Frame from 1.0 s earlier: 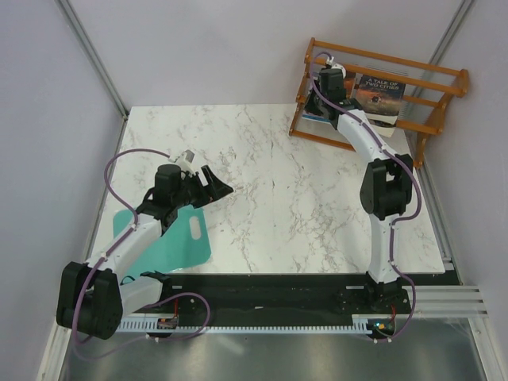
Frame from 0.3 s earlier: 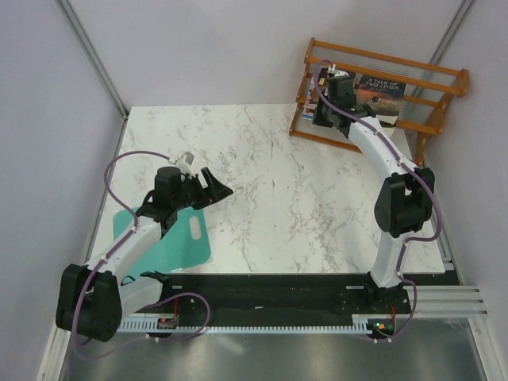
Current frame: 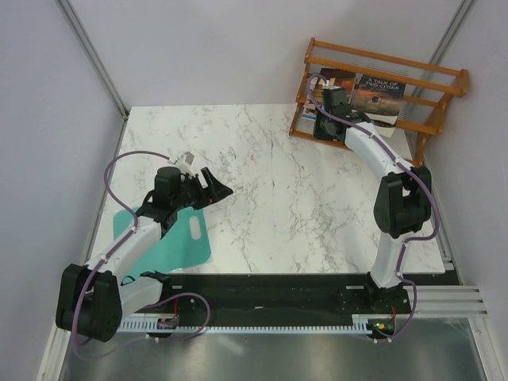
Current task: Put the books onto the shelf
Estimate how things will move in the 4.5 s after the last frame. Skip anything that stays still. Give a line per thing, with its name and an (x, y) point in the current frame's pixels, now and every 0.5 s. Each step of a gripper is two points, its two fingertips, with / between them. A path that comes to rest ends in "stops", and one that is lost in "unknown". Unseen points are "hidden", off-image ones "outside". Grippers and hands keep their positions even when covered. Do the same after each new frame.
robot's left gripper: (216, 196)/(231, 190) (216, 196)/(231, 190) (216, 196)/(231, 190) (216, 196)/(231, 190) (215, 200)/(231, 194) (204, 196)/(224, 190) (197, 182)/(220, 177) (195, 178)/(218, 174) (197, 184)/(218, 180) (198, 187)/(219, 182)
robot's right gripper: (318, 136)/(318, 136) (321, 130)/(321, 130) (324, 121)/(324, 121) (320, 131)/(325, 131) (330, 103)/(357, 111) (345, 127)/(371, 138) (350, 151)/(376, 161) (352, 176)/(377, 187) (354, 191)/(378, 203) (356, 200)/(380, 212)

